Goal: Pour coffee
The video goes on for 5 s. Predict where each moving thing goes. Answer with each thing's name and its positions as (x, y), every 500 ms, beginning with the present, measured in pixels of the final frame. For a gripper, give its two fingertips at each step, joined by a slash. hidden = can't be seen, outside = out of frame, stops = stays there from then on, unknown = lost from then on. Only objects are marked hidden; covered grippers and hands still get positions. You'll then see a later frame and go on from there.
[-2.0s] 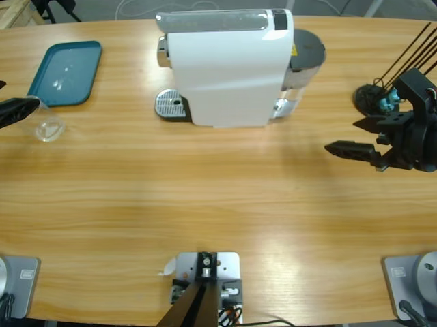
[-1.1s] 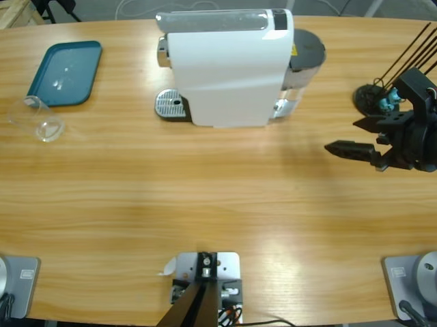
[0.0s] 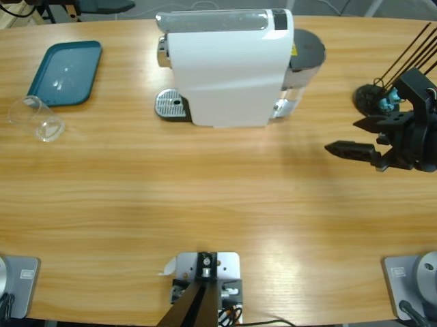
silver coffee machine lever: (212, 21) (212, 21) (212, 20) (232, 14) (252, 9) (259, 7) stops
left gripper: (135, 5)/(131, 2) (148, 22)/(144, 18) (158, 22)/(154, 18) outside outside outside (33, 20)/(28, 16) (41, 33)/(36, 30) (50, 37)/(45, 34) (56, 48)/(50, 45) (56, 51)/(51, 49)
right gripper: (324, 147)/(352, 124) (324, 147)/(352, 124) (324, 147)/(352, 124) (324, 147)/(352, 124) (324, 147)/(352, 124) (326, 139)/(357, 118) outside outside (388, 92)/(396, 85) (383, 94)/(392, 88) (383, 96)/(392, 88)

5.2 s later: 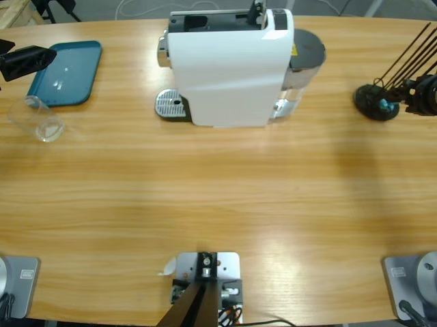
blue coffee capsule: (396, 95) (396, 95) (410, 83) (424, 71) (411, 61) (358, 53) (305, 46) (260, 30) (215, 13) (188, 8) (186, 17)
left gripper: (57, 52)/(51, 50) (57, 54)/(52, 51) (56, 56)/(51, 54) (55, 59)/(50, 56) (55, 61)/(50, 58) (56, 62)/(51, 59) (57, 63)/(52, 60) (58, 65)/(52, 62) stops
right gripper: (384, 96)/(393, 89) (383, 99)/(392, 91) (399, 87)/(407, 77) (414, 75)/(421, 64) (403, 68)/(410, 52) (353, 67)/(360, 41) (302, 66)/(311, 31) (262, 47)/(265, 20) (221, 28)/(219, 10) (198, 23)/(193, 8) (200, 33)/(192, 15)

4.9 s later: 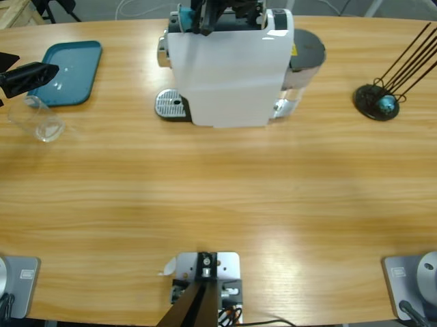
silver coffee machine lever: (259, 7) (259, 7) (259, 7) (259, 7) (259, 7) (259, 7) (259, 7) (259, 7) (259, 7) (256, 7) (249, 6)
blue coffee capsule: (187, 18) (183, 15) (188, 13) (195, 11) hidden hidden hidden hidden hidden hidden hidden
left gripper: (59, 67)/(53, 65) (59, 67)/(53, 65) (62, 68)/(56, 66) (65, 69)/(59, 67) (66, 69)/(60, 66) (70, 68)/(65, 65) (69, 67)/(64, 64) (70, 66)/(64, 63) (72, 65)/(66, 63) stops
right gripper: (202, 34)/(194, 16) (193, 30)/(188, 12) (197, 27)/(194, 10) (202, 24)/(200, 8) (195, 22)/(193, 12) outside outside outside outside outside outside

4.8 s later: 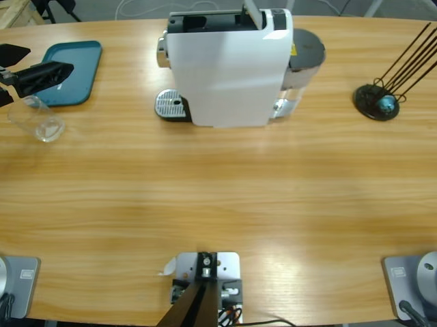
silver coffee machine lever: (252, 7) (244, 5) (229, 8) (214, 10) (210, 13) (210, 18) (212, 21) stops
left gripper: (74, 66)/(68, 63) (76, 69)/(71, 66) (77, 69)/(71, 66) (77, 69)/(72, 67) (76, 69)/(71, 67) (74, 69)/(68, 67) (72, 73)/(66, 70) (8, 73)/(0, 58) (28, 99)/(0, 81) (41, 106)/(21, 93) (55, 109)/(43, 99)
right gripper: outside outside outside (158, 15)/(165, 8) (159, 18)/(166, 11) (161, 23)/(169, 16) (169, 35)/(178, 25) (321, 78)/(363, 40) (353, 133)/(401, 97) (359, 142)/(407, 107) (358, 140)/(406, 107)

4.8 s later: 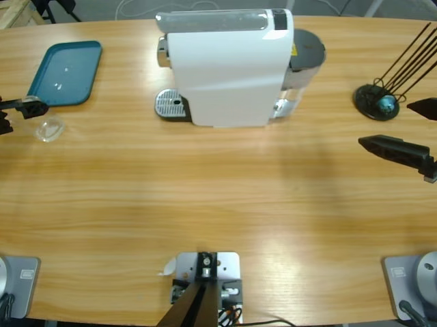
clear glass cup: (36, 119) (51, 119) (65, 119) (100, 95) (140, 66) (157, 84) (163, 91) stops
left gripper: (48, 108)/(36, 98) (66, 111)/(53, 101) (83, 115)/(70, 104) (118, 96)/(104, 83) (158, 72)/(142, 57) (174, 90)/(158, 74) (181, 97)/(164, 77) (163, 97)/(140, 70) (115, 99)/(82, 62) (56, 120)/(19, 82) (61, 127)/(26, 95)
right gripper: (358, 140)/(406, 106) (357, 140)/(406, 107) (357, 140)/(406, 108) (357, 141)/(406, 109) (358, 142)/(406, 110) (363, 139)/(411, 108) (364, 139)/(412, 109) (363, 139)/(411, 109) (360, 140)/(407, 110) (350, 141)/(396, 109) (350, 80)/(394, 55)

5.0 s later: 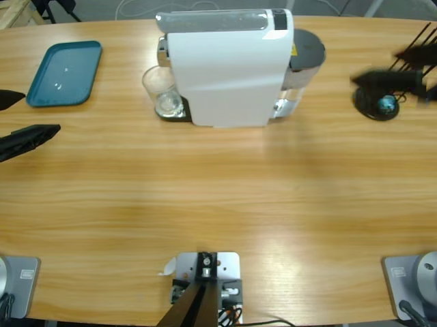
left gripper: (61, 127)/(26, 95) (68, 128)/(33, 98) (73, 129)/(38, 99) stops
right gripper: (350, 80)/(394, 55) outside outside outside (280, 7)/(283, 2) (282, 9)/(284, 3) outside (283, 11)/(285, 5) (284, 17)/(286, 10) (277, 41)/(279, 33) (286, 74)/(290, 65)

